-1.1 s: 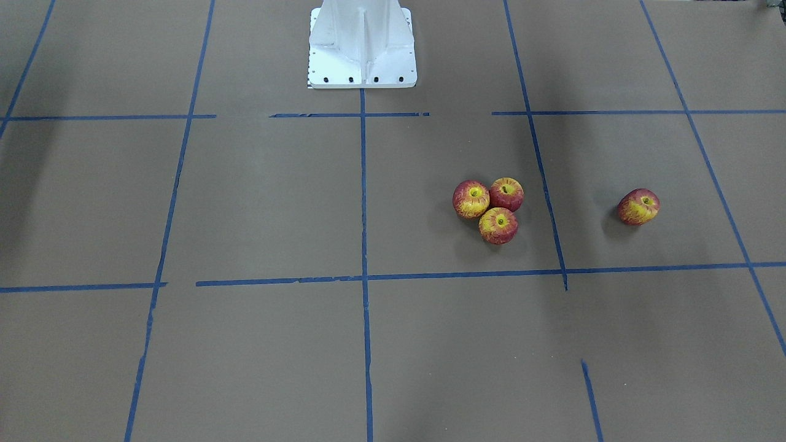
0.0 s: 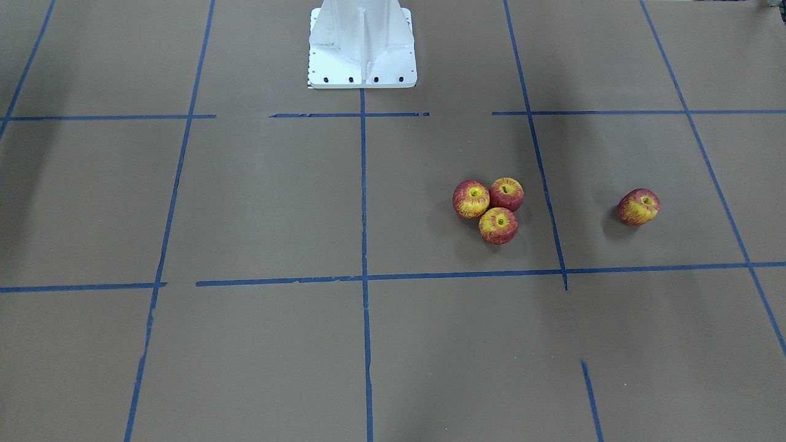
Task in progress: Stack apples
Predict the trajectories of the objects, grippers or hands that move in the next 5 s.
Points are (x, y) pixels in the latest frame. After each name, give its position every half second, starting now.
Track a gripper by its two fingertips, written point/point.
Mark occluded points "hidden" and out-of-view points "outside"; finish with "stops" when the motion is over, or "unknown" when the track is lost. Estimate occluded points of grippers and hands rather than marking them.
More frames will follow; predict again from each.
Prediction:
red-yellow apple: (637, 206) (637, 206) (637, 206) (637, 206) (637, 206) (636, 207) (630, 202) (612, 195) (577, 195) (528, 193) (509, 195)
robot's left gripper: outside (751, 177)/(708, 173) (694, 199)/(654, 199) (674, 212)/(636, 212) (663, 211)/(625, 212) (655, 210)/(618, 210) (647, 209)/(618, 209) (626, 192)/(597, 195) (569, 193)/(541, 202) (525, 189)/(498, 201) (521, 192)/(495, 205)

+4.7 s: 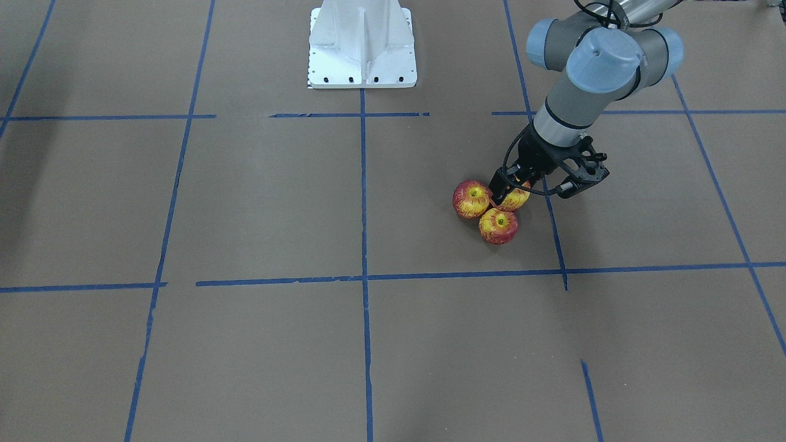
robot's left gripper: (522, 190)/(496, 202) (520, 192)/(494, 205) (515, 191)/(489, 203) (514, 190)/(489, 203) (519, 186)/(486, 202) (525, 186)/(491, 202) (596, 201)/(560, 216) (729, 191)/(683, 197) outside outside outside

